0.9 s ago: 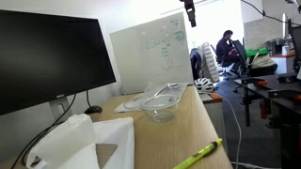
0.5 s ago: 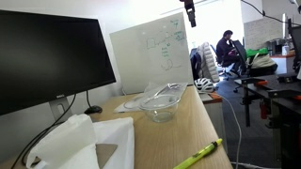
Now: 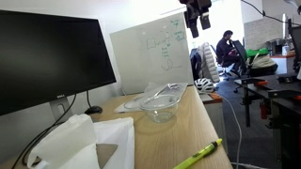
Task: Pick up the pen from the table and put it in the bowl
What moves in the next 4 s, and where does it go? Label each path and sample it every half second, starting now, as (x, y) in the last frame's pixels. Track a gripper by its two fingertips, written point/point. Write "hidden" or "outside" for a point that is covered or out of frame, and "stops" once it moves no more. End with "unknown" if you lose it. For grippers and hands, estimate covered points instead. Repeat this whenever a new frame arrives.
yellow-green pen: (198, 155) (198, 155) (197, 156) (197, 156) (193, 153) (166, 134) (161, 124) (157, 115) (153, 108)
gripper: (196, 38)/(207, 30) (205, 85)/(237, 85) (197, 114)/(231, 121) (194, 135)/(223, 146) (199, 151)/(208, 156) (170, 129)/(173, 132) (151, 95)/(152, 96) (155, 92)/(155, 93) (153, 87)/(155, 90)

